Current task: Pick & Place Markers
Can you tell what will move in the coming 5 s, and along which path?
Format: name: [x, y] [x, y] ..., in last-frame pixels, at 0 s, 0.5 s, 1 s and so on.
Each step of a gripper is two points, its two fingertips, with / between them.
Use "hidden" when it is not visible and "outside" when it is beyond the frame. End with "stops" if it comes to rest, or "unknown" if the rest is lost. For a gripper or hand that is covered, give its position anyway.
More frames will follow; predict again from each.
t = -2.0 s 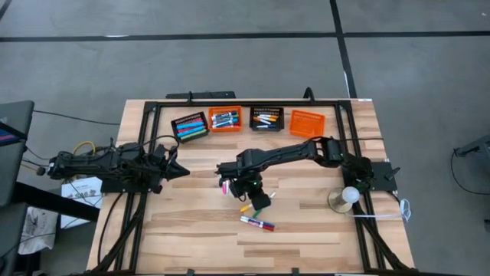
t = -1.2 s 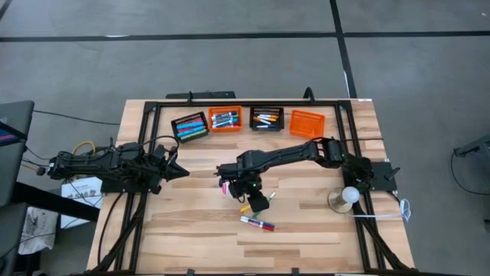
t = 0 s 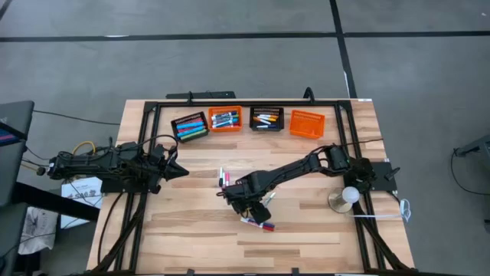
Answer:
robot's right gripper: [252, 209]/[248, 201] [247, 195]/[247, 194] [249, 182]/[249, 181] [252, 170]/[252, 168] [255, 160]/[255, 158] [261, 135]/[261, 133] [273, 112]/[273, 111] [264, 113]/[265, 111] [264, 120]/[264, 119] stops

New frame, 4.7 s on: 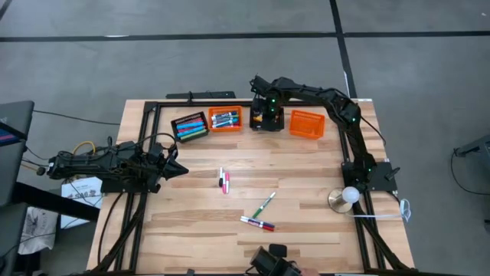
robot's left gripper: [189, 172]/[189, 172] [189, 172]/[189, 172] [189, 172]/[188, 172] [189, 171]/[188, 172] [191, 164]/[191, 164] [199, 159]/[199, 159] [214, 159]/[214, 160] [227, 172]/[227, 172] [229, 169]/[229, 169] [229, 165]/[229, 165] [229, 162]/[229, 162]
robot's right gripper: [265, 122]/[266, 120] [266, 122]/[266, 119] [266, 130]/[266, 125] [276, 142]/[275, 137] [288, 149]/[285, 143] [291, 147]/[289, 141] [299, 145]/[298, 139] [311, 145]/[310, 140] stops

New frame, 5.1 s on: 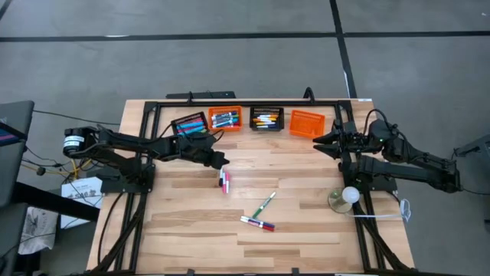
black-capped white marker: [220, 177] [220, 177] [220, 177] [220, 177] [220, 177] [220, 177] [220, 177] [219, 178] [217, 180] [215, 184] [214, 186]
robot's left gripper: [229, 162]/[229, 162] [228, 158]/[233, 160] [228, 160]/[233, 162] [232, 167]/[239, 170] [219, 170]/[228, 171] [214, 170]/[223, 171] [211, 172]/[220, 173] [210, 173]/[220, 174] [207, 176]/[216, 178] [207, 183]/[217, 183] [208, 191]/[217, 191]

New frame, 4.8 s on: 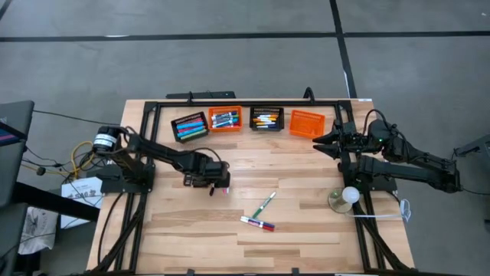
black-capped white marker: [214, 186] [214, 186] [213, 186] [213, 186] [213, 185] [213, 182] [215, 173] [237, 145] [252, 132] [267, 119] [269, 116]
robot's left gripper: [208, 187]/[218, 187] [206, 190]/[216, 191] [207, 187]/[216, 189] [208, 181]/[217, 184] [210, 183]/[213, 183] [214, 178]/[216, 179] [217, 169]/[220, 170] [235, 146]/[236, 146] [243, 137]/[245, 138] [263, 122]/[265, 122] [267, 116]/[268, 116]

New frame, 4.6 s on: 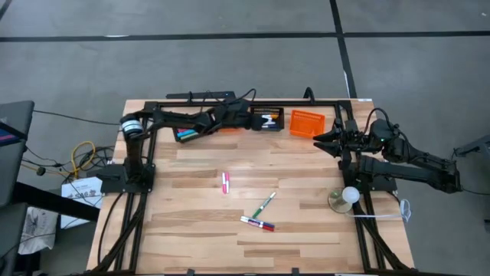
robot's left gripper: [266, 120]/[267, 120] [266, 115]/[267, 115] [266, 115]/[268, 115] [267, 115]/[268, 116] [266, 111]/[267, 112] [266, 112]/[268, 112] [267, 113]/[268, 114] [267, 113]/[268, 113] [267, 115]/[270, 116] [246, 108]/[249, 112] [214, 118]/[217, 123]
robot's right gripper: [312, 143]/[312, 139] [313, 142]/[312, 138] [296, 130]/[297, 125] [285, 117]/[289, 105] [274, 116]/[276, 104] [270, 118]/[271, 106] [268, 116]/[270, 106] [268, 113]/[268, 112] [271, 112]/[271, 110] [272, 116]/[272, 115] [266, 121]/[266, 119]

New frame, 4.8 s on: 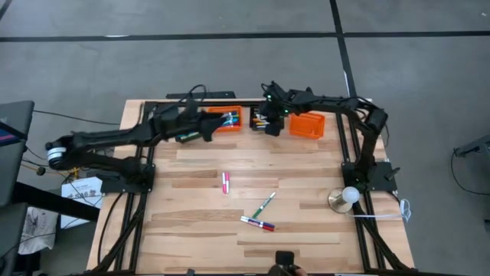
robot's left gripper: [225, 113]/[228, 118] [209, 125]/[211, 130] [210, 127]/[212, 133] [211, 133]/[213, 139] [208, 143]/[208, 149] [201, 149]/[199, 155] [193, 146]/[189, 153] [188, 154]/[182, 162] [194, 157]/[189, 164] stops
robot's right gripper: [265, 119]/[266, 117] [266, 123]/[266, 121] [265, 124]/[266, 119] [259, 122]/[260, 116] [250, 165]/[249, 160] [228, 175]/[228, 169] [223, 163]/[227, 158] [222, 172]/[232, 167] [227, 173]/[237, 169] [221, 177]/[230, 174] [225, 178]/[232, 174]

